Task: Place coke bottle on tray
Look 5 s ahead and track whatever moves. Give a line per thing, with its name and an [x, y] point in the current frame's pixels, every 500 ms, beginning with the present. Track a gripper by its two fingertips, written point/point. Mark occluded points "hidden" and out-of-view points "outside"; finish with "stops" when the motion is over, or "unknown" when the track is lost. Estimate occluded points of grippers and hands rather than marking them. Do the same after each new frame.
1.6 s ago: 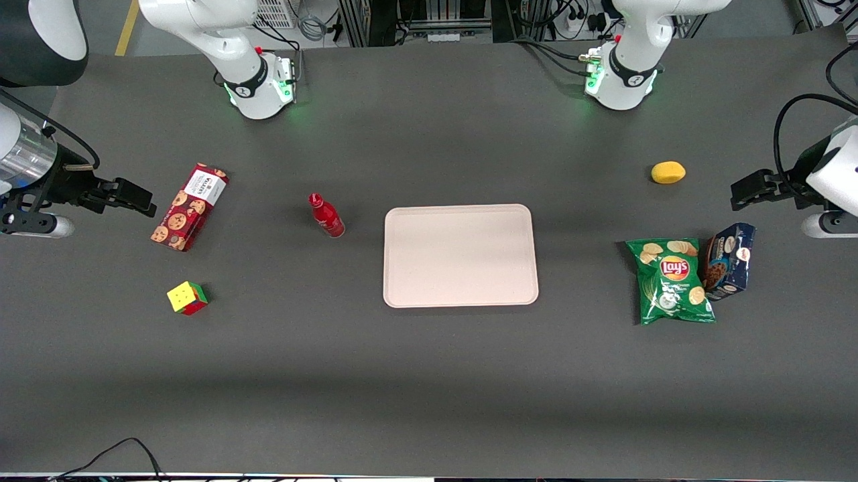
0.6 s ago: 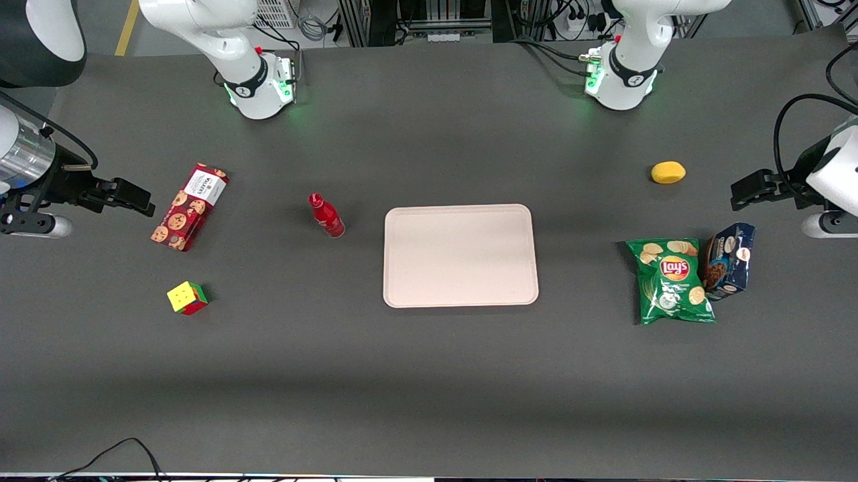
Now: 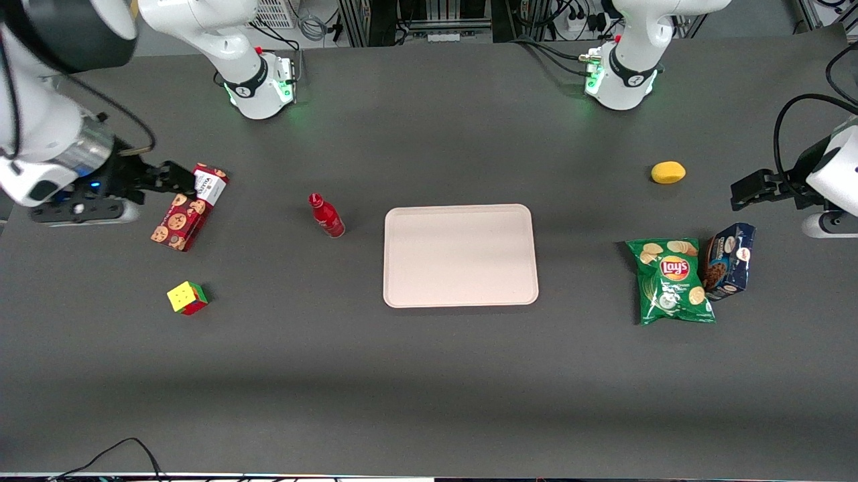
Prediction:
gripper: [145, 199]/[194, 197] [218, 179]/[268, 170] [272, 189]/[315, 178] [296, 207]/[335, 197] [300, 211]/[337, 202] [303, 208]/[339, 199] [302, 209]/[338, 200] [309, 213]/[339, 206] [311, 213]/[336, 207] [314, 213]/[331, 208] [309, 205]/[327, 201]

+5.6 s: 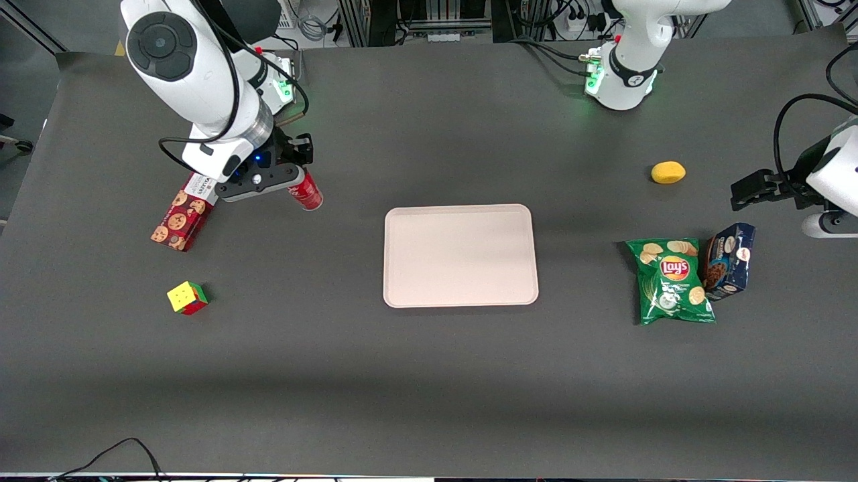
red coke bottle: [302, 186] [350, 197] [396, 208] [397, 222] [399, 236] [401, 246] stops
gripper: [281, 176]/[303, 170] [313, 174]/[335, 170] [381, 199]/[402, 196] [392, 231]/[411, 229] [393, 239]/[411, 236] [393, 241]/[411, 238] [387, 243]/[412, 240] [381, 244]/[421, 239] [329, 197]/[377, 188] [254, 160]/[305, 156] [143, 191]/[192, 197]

